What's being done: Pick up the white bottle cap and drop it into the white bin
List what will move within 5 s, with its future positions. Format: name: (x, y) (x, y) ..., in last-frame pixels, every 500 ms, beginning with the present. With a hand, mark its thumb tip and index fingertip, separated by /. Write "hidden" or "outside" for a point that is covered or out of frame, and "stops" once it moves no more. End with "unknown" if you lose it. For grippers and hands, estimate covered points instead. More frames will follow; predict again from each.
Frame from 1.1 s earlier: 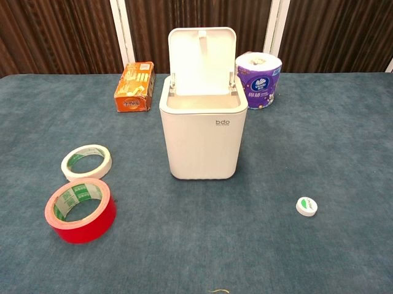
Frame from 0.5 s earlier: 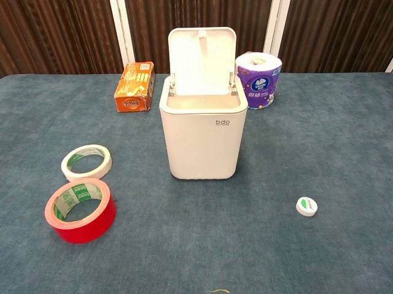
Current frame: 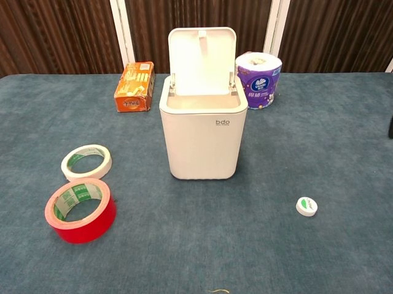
white bottle cap with green logo: (306, 206) (306, 206) (306, 206) (304, 206) (301, 203) (303, 203) (317, 167) (305, 100) (250, 78) (212, 111) hidden
right robot hand: (392, 175)/(391, 137) (369, 197)/(338, 161) (336, 211)/(310, 179) (314, 209)/(295, 185) (308, 213)/(289, 190) (308, 214)/(297, 193) (320, 180)/(312, 155) (307, 115)/(301, 86) (254, 82)/(246, 53) (222, 94)/(206, 59) (295, 69)/(278, 5)

